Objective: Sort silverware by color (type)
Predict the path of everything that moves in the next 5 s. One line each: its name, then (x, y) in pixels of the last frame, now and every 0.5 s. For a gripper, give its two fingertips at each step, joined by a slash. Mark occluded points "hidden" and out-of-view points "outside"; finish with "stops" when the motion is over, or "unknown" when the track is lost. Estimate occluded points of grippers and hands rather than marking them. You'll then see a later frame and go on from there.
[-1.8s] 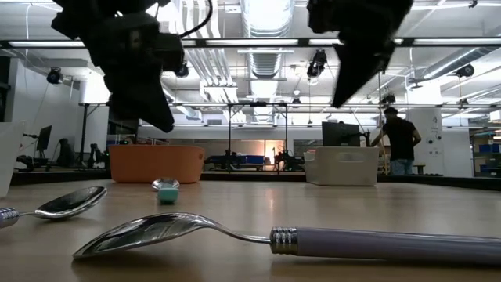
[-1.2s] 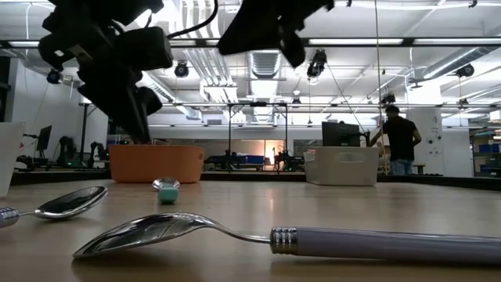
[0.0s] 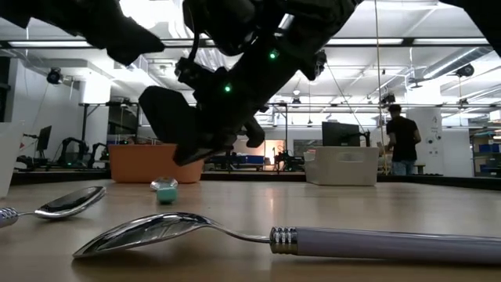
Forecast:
teal-handled spoon: (166, 191) (166, 191) (166, 191) (163, 191) (160, 191) (159, 190) (193, 188) (219, 186) (230, 184) (241, 181) (252, 178)
robot's left gripper: (162, 47)/(159, 44) (164, 51)/(160, 48) (165, 51)/(162, 48) (166, 50)/(163, 47) (169, 42)/(166, 39) (164, 35)/(161, 31) (159, 35)/(156, 31) (159, 36)/(155, 32) (159, 36)/(156, 31) (160, 31)/(157, 26) (162, 26)/(159, 21)
robot's right gripper: (179, 161)/(180, 161) (173, 156)/(175, 156) (163, 153)/(184, 156) (162, 170)/(185, 172) (161, 195)/(184, 194) (163, 202)/(186, 200) (183, 217)/(203, 212) (194, 200)/(209, 195) (204, 204)/(205, 204) (203, 190)/(204, 190) (227, 186)/(229, 186)

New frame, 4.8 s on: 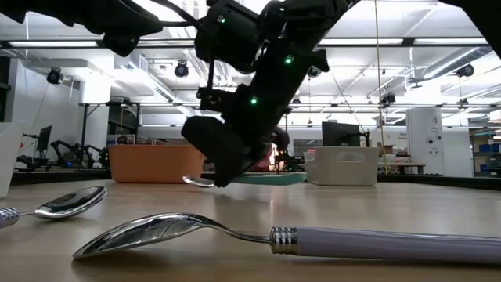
teal-handled spoon: (247, 179) (258, 166) (266, 126) (274, 142) (281, 122) (305, 94) (327, 106) (339, 137) (341, 147) stops
robot's left gripper: (162, 27)/(159, 22) (162, 26)/(159, 21) (162, 25)/(159, 20) (162, 25)/(159, 20) (163, 23)/(160, 18) (166, 26)/(163, 22) (172, 16)/(171, 15) (172, 21)/(172, 21) stops
robot's right gripper: (220, 185)/(222, 185) (234, 176)/(236, 175) (238, 123)/(240, 123) (248, 148)/(250, 148) (247, 133)/(249, 133) (273, 100)/(275, 101) (319, 118)/(321, 118) (328, 147)/(330, 147) (332, 162)/(333, 161) stops

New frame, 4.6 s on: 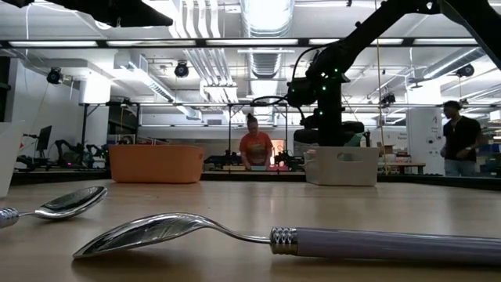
robot's left gripper: (172, 22)/(172, 22) (172, 22)/(172, 22) (172, 22)/(172, 22) (172, 23)/(172, 24) (172, 23)/(172, 24) (173, 21)/(173, 21) (173, 16)/(174, 15) (174, 33)/(174, 29) (183, 62)/(184, 57) (182, 86)/(183, 78) (126, 131)/(128, 124)
robot's right gripper: (331, 164)/(332, 164) (329, 164)/(331, 164) (329, 164)/(331, 163) (326, 164)/(332, 162) (312, 132)/(319, 132) (288, 97)/(293, 96) (300, 95)/(303, 96) (312, 116)/(315, 117) (304, 105)/(306, 109) (298, 96)/(300, 100) (299, 98)/(300, 101)

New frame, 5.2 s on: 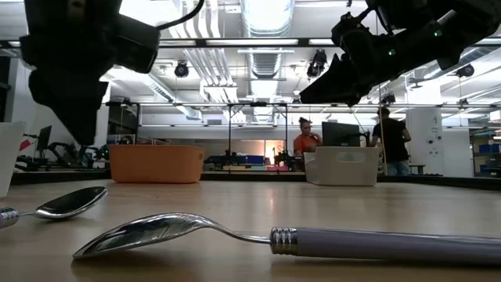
purple-handled spoon: (27, 213) (27, 213) (27, 213) (27, 213) (27, 213) (22, 213) (16, 212) (39, 210) hidden hidden (53, 199)
robot's left gripper: (90, 143)/(91, 138) (92, 157)/(93, 154) (62, 162)/(65, 160) (4, 180)/(20, 176) (43, 178)/(68, 172) outside/(17, 239) (9, 230)/(18, 234) (57, 218)/(57, 218) (121, 87)/(121, 87) (4, 27)/(4, 27) (12, 33)/(12, 33)

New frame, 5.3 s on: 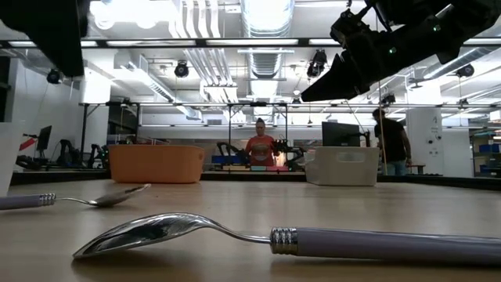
purple-handled spoon: (53, 199) (53, 199) (53, 199) (53, 199) (53, 199) (55, 201) (72, 193) (74, 192) (74, 196) (74, 201) (74, 201)
robot's left gripper: (71, 70)/(71, 70) (96, 143)/(92, 146) (87, 148)/(83, 148) (87, 170)/(70, 174) (71, 214)/(54, 226) (70, 218)/(69, 218) (98, 195)/(98, 195) (105, 189)/(105, 190) (105, 171)/(105, 171) (104, 172)/(104, 172) (111, 140)/(111, 140)

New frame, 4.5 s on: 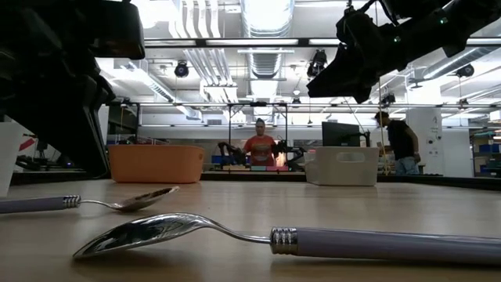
purple-handled spoon: (74, 201) (74, 201) (74, 201) (74, 201) (74, 201) (74, 201) (74, 201) (76, 200) (88, 198) (102, 197) (104, 197)
robot's left gripper: (104, 172)/(104, 172) (111, 140)/(111, 140) (132, 85)/(132, 85) (119, 76)/(119, 76) (103, 160)/(95, 159) (101, 196)/(86, 202) (102, 210)/(89, 216) (89, 230)/(88, 231) (122, 155)/(122, 155) (102, 146)/(101, 146) (117, 174)/(102, 179)

